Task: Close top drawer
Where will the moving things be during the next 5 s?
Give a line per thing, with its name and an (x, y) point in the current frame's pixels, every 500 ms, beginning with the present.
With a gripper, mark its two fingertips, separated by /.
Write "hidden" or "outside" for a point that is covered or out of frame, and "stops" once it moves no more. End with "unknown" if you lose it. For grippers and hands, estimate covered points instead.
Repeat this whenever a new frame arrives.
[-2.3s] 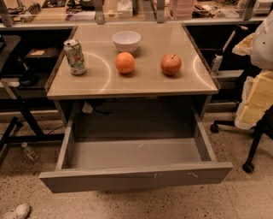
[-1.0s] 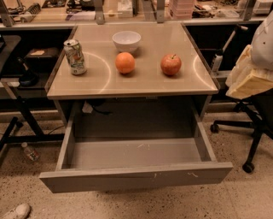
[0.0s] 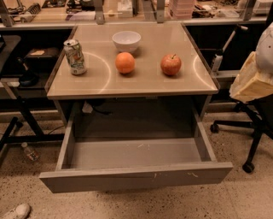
robot gripper with yellow fingers: (231, 96)/(231, 89) (236, 138)/(236, 131) (236, 157)/(235, 151) (228, 167)/(228, 162) (210, 184)/(210, 178) (193, 196)/(193, 189) (184, 195)/(184, 189) (178, 193)/(178, 188) (175, 188)/(175, 183) (174, 186)/(174, 181) (174, 185)/(174, 180)

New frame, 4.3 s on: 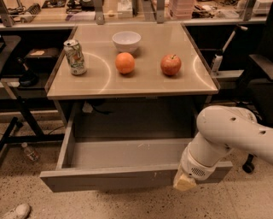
grey drawer: (136, 144) (136, 143) (136, 140) (136, 135) (135, 131) stops
robot gripper with yellow fingers: (174, 186)/(174, 181) (174, 185)/(174, 180) (175, 192)/(176, 174) (176, 202)/(178, 165) (178, 211)/(181, 157) (176, 199)/(178, 169) (174, 187)/(174, 180) (173, 177)/(173, 172) (171, 166)/(171, 161) (171, 164)/(171, 159) (171, 163)/(171, 159)

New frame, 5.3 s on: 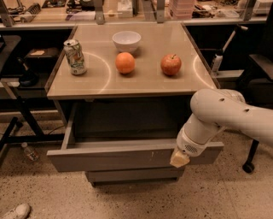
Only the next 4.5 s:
grey drawer: (135, 130) (135, 125) (134, 119) stops
robot gripper with yellow fingers: (171, 163)/(171, 159) (171, 174)/(174, 148) (171, 184)/(176, 137) (171, 174)/(174, 143) (170, 164)/(171, 149) (169, 154)/(169, 150) (166, 145)/(167, 142) (165, 142)/(166, 138) stops

